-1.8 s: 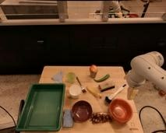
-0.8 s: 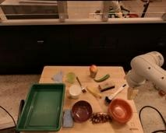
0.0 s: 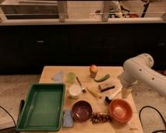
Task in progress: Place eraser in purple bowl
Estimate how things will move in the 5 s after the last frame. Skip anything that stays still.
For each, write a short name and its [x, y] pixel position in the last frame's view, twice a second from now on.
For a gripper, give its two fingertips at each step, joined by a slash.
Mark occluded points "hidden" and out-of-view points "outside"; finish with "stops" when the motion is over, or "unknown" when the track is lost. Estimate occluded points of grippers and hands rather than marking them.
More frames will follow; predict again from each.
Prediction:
robot's right gripper: [124, 96]/[118, 78] [121, 94]/[115, 77] [120, 93]/[113, 76] [118, 91]/[111, 75] [117, 91]/[110, 75] [116, 90]/[109, 75] [114, 89]/[108, 74] [113, 89]/[108, 75] [112, 90]/[108, 76] [112, 91]/[108, 77] [111, 91]/[107, 77]

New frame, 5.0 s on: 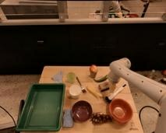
wooden board eraser: [107, 87] [107, 87] [107, 87] [107, 87] [107, 87] [107, 87] [107, 87] [106, 90] [104, 92] [103, 94] [102, 96]
robot's right gripper: [111, 91]/[107, 77] [109, 90]/[107, 76] [109, 91]/[108, 77] [108, 91]/[107, 78] [108, 89]/[107, 81] [108, 85]/[108, 85] [109, 84]/[108, 83] [109, 81]/[109, 80] [109, 79]/[108, 78] [109, 80]/[109, 79] [108, 82]/[107, 81]

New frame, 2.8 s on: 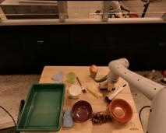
wooden board eraser: [107, 86] [106, 89] [105, 91] [104, 93] [102, 95] [101, 98] [100, 100] [99, 102] [97, 104] [96, 106] [95, 109]
robot's right gripper: [108, 85]/[108, 84] [109, 82]/[108, 82] [109, 80]/[108, 79] [109, 79]/[108, 78] [108, 80]/[107, 79] [107, 82]/[106, 81] [105, 87]/[105, 86] [104, 91]/[103, 90] [100, 96]/[99, 95] [97, 100]/[96, 99] [97, 103]/[96, 102]

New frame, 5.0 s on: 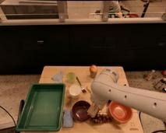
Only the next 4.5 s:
wooden board eraser: [95, 109] [94, 109] [93, 109] [93, 110] [92, 110] [91, 111] [91, 111] [90, 112] [89, 112] [88, 112]
robot's right gripper: [97, 103]/[96, 102] [94, 106]/[93, 105] [93, 107]/[92, 106] [91, 106]/[90, 106] [90, 106]/[89, 106] [89, 107]/[88, 106] [88, 107]/[87, 106] stops

